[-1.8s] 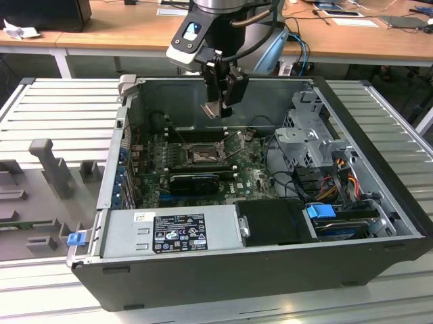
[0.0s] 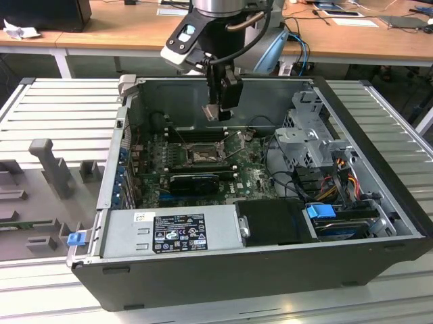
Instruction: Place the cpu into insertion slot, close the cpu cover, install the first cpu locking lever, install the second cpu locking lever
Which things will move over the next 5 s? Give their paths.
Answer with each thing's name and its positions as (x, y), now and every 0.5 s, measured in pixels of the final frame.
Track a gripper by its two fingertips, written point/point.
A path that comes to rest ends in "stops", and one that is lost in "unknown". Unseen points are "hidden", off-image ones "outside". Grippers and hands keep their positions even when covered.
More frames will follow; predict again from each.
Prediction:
silver CPU chip: (216, 111) (216, 114) (216, 116) (216, 119) (216, 122) (215, 125) (214, 129) (213, 133) (212, 137) (212, 142) (211, 144)
gripper: (225, 130)/(217, 115) (224, 132)/(219, 117) (224, 134)/(219, 118) (223, 138)/(218, 122) (223, 140)/(218, 125) (223, 145)/(218, 130) (222, 149)/(219, 133) (218, 152)/(216, 136) (218, 156)/(215, 140) (217, 161)/(214, 146) (215, 164)/(212, 148)

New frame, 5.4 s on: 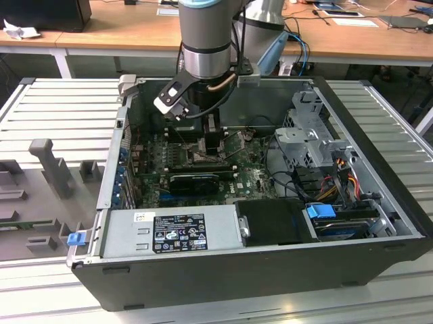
silver CPU chip: (210, 146) (208, 146) (206, 147) (204, 148) (204, 149) (204, 151) stops
gripper: (214, 163)/(211, 148) (212, 162)/(210, 148) (208, 163)/(206, 149) (206, 164)/(204, 150) (206, 166)/(204, 152) (207, 167)/(205, 153) stops

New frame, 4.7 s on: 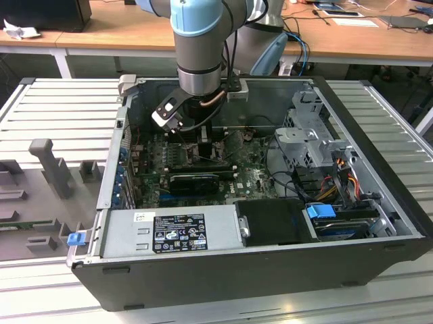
gripper: (207, 170)/(205, 156) (207, 171)/(205, 154) (207, 170)/(205, 153) (207, 168)/(205, 154) (207, 163)/(206, 159) (206, 161)/(206, 161) (206, 160)/(206, 160) (206, 158)/(206, 158) (207, 157)/(207, 157) (207, 155)/(207, 155) (207, 151)/(207, 151)

